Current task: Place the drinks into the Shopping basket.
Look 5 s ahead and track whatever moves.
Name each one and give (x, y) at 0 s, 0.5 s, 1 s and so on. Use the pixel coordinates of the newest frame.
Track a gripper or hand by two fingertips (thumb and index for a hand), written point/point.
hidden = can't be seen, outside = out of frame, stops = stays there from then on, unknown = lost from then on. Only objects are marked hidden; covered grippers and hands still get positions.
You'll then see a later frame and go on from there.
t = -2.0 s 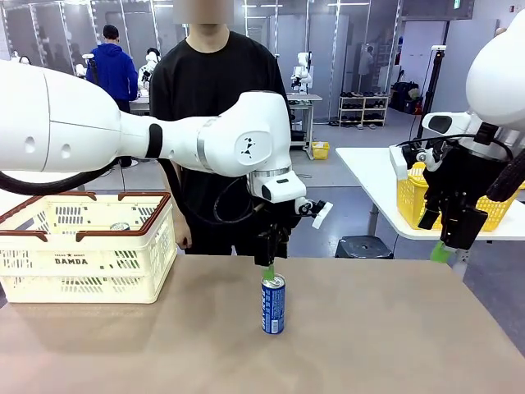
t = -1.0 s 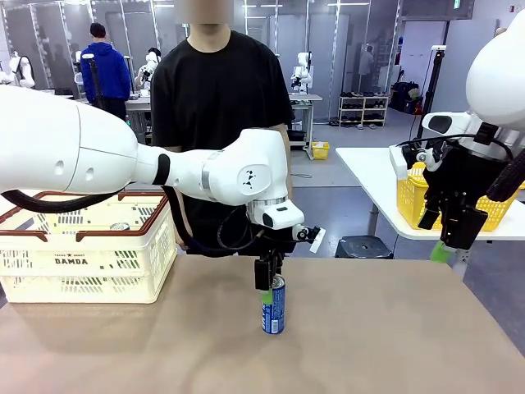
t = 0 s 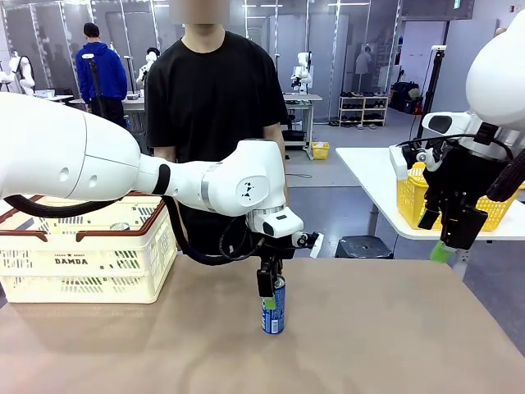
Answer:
blue drink can: (273, 305) (273, 305) (273, 305) (257, 279) (229, 236) (175, 207) (145, 202) (134, 204) (134, 204) (98, 194) (58, 185)
hand on the left: (187, 247)/(181, 249) (187, 247)/(180, 249) (186, 247)/(180, 249) (186, 247)/(180, 248) (187, 246)/(180, 248) (192, 245)/(185, 247) (200, 245)/(194, 246) (212, 244)/(204, 245) (223, 247)/(216, 248) (231, 247)/(224, 249) (235, 245)/(228, 247)
hand on the right: outside outside outside outside (278, 225)/(280, 231) (284, 227)/(286, 232) (293, 228)/(295, 234) (306, 230)/(308, 236) (320, 235)/(321, 240) (329, 238)/(331, 245) (332, 240)/(335, 246)
robot's left gripper: (274, 304)/(278, 290) (275, 301)/(277, 293) (274, 303)/(278, 290) (270, 287)/(275, 273) (225, 234)/(234, 221) (166, 202)/(175, 189) (131, 200)/(140, 187) (128, 204)/(138, 191) (128, 204)/(138, 191) (97, 194)/(106, 181) (52, 186)/(60, 176)

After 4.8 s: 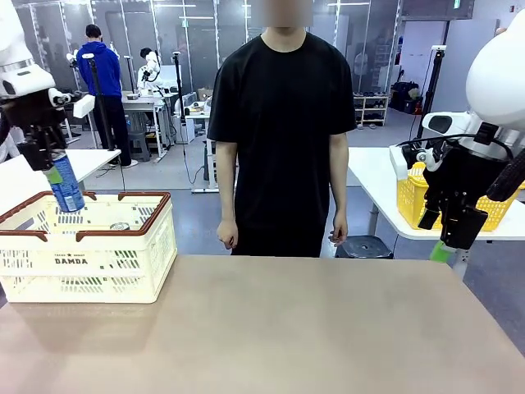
blue drink can: (64, 181) (50, 190) (49, 196) (50, 207) (52, 220) (54, 232) (56, 241) (57, 248) (58, 254) stops
robot's left gripper: (60, 183)/(69, 172) (45, 190)/(53, 180) (44, 195)/(51, 185) (42, 205)/(50, 196) (48, 224)/(57, 215) (49, 238)/(57, 228) (48, 240)/(57, 230) (50, 250)/(60, 241) (50, 257)/(61, 247) (53, 257)/(64, 247) (50, 258)/(67, 243)

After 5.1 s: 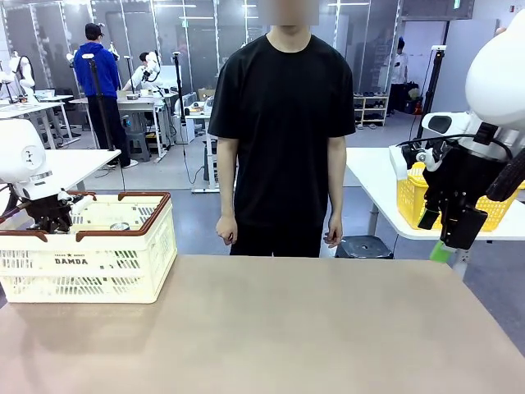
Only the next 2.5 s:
robot's left gripper: (50, 258)/(67, 242) (47, 256)/(66, 240) (45, 256)/(64, 240) (46, 256)/(65, 241) (43, 245)/(63, 230) (28, 235)/(49, 219)

